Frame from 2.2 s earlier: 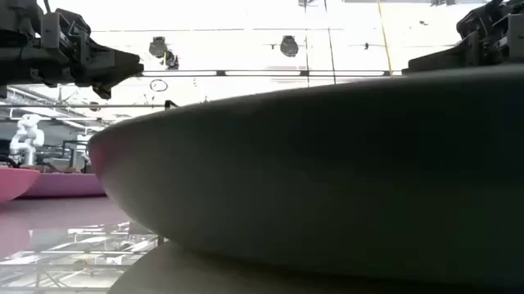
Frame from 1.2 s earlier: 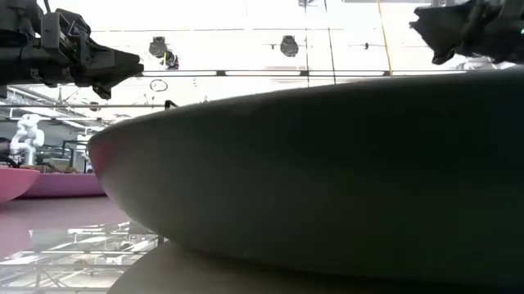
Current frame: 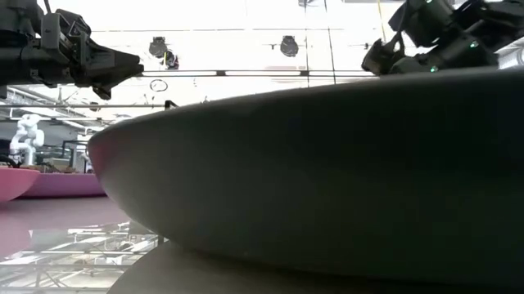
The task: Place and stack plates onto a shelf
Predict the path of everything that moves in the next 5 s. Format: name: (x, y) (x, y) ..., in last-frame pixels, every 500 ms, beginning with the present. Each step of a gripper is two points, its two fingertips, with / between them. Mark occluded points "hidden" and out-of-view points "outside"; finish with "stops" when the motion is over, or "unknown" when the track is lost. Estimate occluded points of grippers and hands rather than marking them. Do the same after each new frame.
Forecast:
grey-green plate: (344, 173) (344, 173) (344, 173) (342, 172) (327, 159) stops
robot's left gripper: (144, 68)/(140, 60) (144, 68)/(140, 60) (144, 68)/(140, 60) (144, 68)/(140, 60) (144, 68)/(140, 60) (144, 68)/(140, 60) (144, 68)/(140, 60) (144, 68)/(140, 60) (144, 68)/(140, 60) (144, 66)/(140, 59) (131, 16)/(125, 5)
robot's right gripper: (348, 137)/(347, 140) (342, 161)/(343, 164) (330, 186)/(331, 189) (327, 188)/(327, 188) (295, 126)/(295, 126) (322, 68)/(322, 68) (326, 119)/(327, 119) (329, 120)/(335, 119) (332, 57)/(336, 63) (348, 64)/(349, 71) (351, 65)/(351, 73)

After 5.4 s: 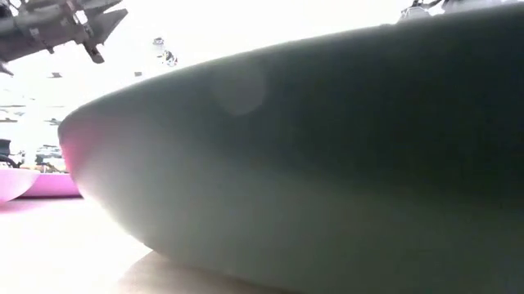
robot's left gripper: (129, 8)/outside (149, 83)/(154, 79) (125, 148)/(128, 151) (117, 168)/(120, 171) (114, 176)/(117, 179) (109, 183)/(111, 186) (130, 146)/(130, 146) (187, 45)/(187, 45) (286, 35)/(286, 35) (294, 83)/(294, 84) (293, 78)/(292, 83)
robot's right gripper: (351, 61)/(351, 69) (351, 53)/(350, 63) (355, 45)/(352, 56) (355, 50)/(352, 60) (355, 50)/(352, 60) (355, 49)/(352, 60) (355, 48)/(352, 59) outside/(362, 15) outside outside outside

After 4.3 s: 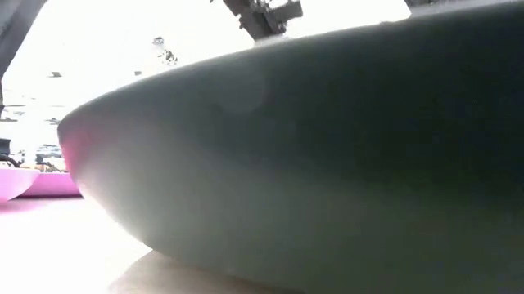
robot's left gripper: (297, 71)/(297, 72) (295, 82)/(295, 84) (282, 44)/(284, 48) outside outside outside outside (227, 2)/outside stops
robot's right gripper: outside outside outside (376, 56)/(375, 66) (364, 75)/(364, 82) (353, 64)/(355, 70) (387, 109)/(390, 111) (407, 157)/(411, 157) (412, 183)/(417, 179) (419, 193)/(421, 192) (398, 159)/(398, 159)

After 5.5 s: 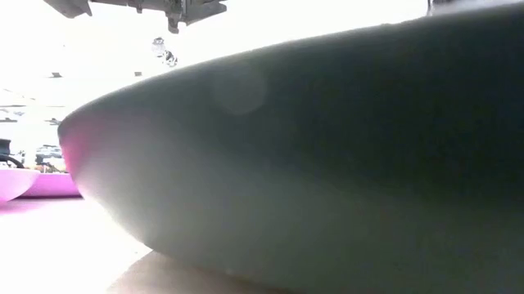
purple plate: (67, 185) (67, 185) (67, 185) (67, 185) (67, 185) (67, 185) (67, 185) (67, 185) (67, 185) (79, 171) (172, 100)
robot's left gripper: (227, 5)/outside (227, 8)/outside (228, 10)/outside (228, 10)/outside (239, 24)/(238, 10) (259, 85)/(252, 62) (161, 142)/(158, 141) (114, 163)/(118, 167) (94, 188)/(99, 194) (103, 177)/(103, 178) (175, 55)/(175, 54)
robot's right gripper: (376, 102)/(376, 102) (325, 58)/(325, 58) (305, 91)/(306, 91) (312, 78)/(316, 77) (334, 63)/(335, 67) (364, 47)/(362, 53) (369, 36)/(367, 43) (370, 37)/(367, 45) stops

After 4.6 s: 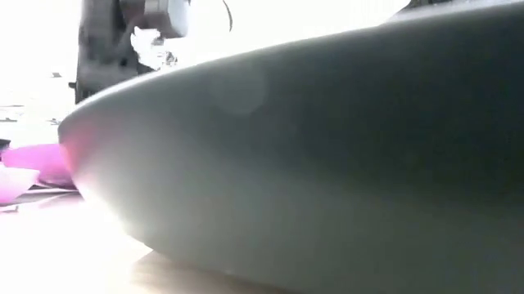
purple plate: (82, 167) (195, 83) (235, 64) (250, 52) (264, 58) (278, 54) hidden hidden hidden hidden hidden
robot's left gripper: (100, 157)/(100, 157) (193, 43)/(193, 43) (225, 35)/(225, 35) (240, 32)/(240, 32) (260, 44)/(260, 44) (275, 42)/(275, 42) (292, 81)/(292, 81) (297, 82)/(296, 85) (286, 55)/(287, 59) outside outside
robot's right gripper: (369, 38)/(367, 45) (369, 40)/(366, 47) (369, 40)/(366, 47) (368, 40)/(366, 47) (365, 27)/(363, 35) (364, 9)/(361, 19) (365, 10)/(361, 20) (365, 14)/(361, 23) (367, 19)/(362, 28) (370, 31)/(365, 39) (370, 33)/(365, 41)

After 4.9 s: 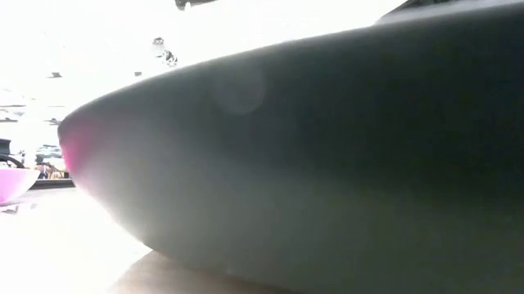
pink plate: hidden hidden hidden hidden hidden hidden hidden (388, 34) (339, 15) hidden hidden
robot's left gripper: outside outside (223, 2)/outside (223, 3)/outside (223, 6)/outside stops
robot's right gripper: (370, 32)/(365, 41) (363, 43)/(359, 50) (398, 88)/(391, 96) (418, 142)/(414, 149) (431, 182)/(433, 185) (442, 196)/(443, 197) (443, 193)/(443, 193) (415, 96)/(415, 96) outside (305, 45)/(305, 45) (305, 82)/(305, 81)

